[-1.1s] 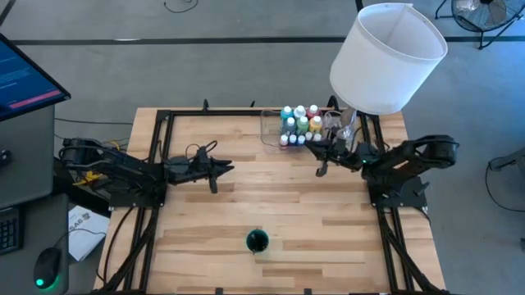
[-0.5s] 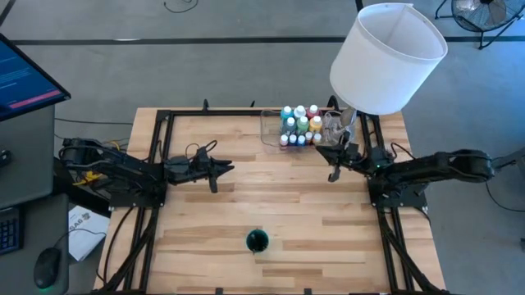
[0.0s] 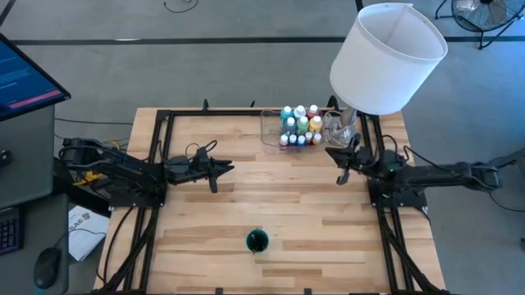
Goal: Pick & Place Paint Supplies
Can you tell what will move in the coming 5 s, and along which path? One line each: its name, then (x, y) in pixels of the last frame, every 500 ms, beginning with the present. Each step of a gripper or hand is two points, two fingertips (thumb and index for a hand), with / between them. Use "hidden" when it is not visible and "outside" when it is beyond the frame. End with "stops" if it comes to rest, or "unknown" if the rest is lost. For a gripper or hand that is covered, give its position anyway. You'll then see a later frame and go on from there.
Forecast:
robot's left gripper: (232, 164)/(232, 164) (233, 165)/(233, 165) (237, 166)/(237, 166) (226, 160)/(226, 160) (216, 162)/(216, 162) (208, 164)/(208, 164) (210, 168)/(210, 168) (210, 169)/(210, 169) stops
robot's right gripper: (324, 147)/(324, 147) (334, 151)/(334, 151) (333, 151)/(333, 151) (332, 151)/(332, 151) (333, 151)/(333, 151) (333, 151)/(333, 151) (333, 151)/(333, 151) (333, 151)/(333, 151) (332, 151)/(332, 151) (331, 153)/(331, 153) (330, 156)/(330, 156)

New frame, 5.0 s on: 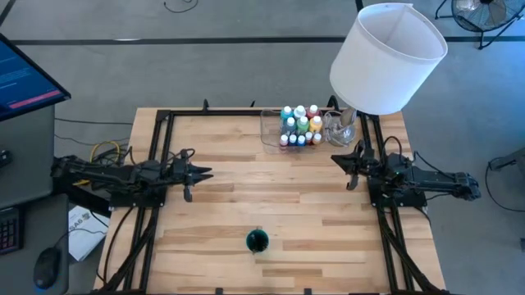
human hand: outside outside outside outside outside outside outside outside outside (24, 265)/(40, 256) (39, 255)/(54, 250)

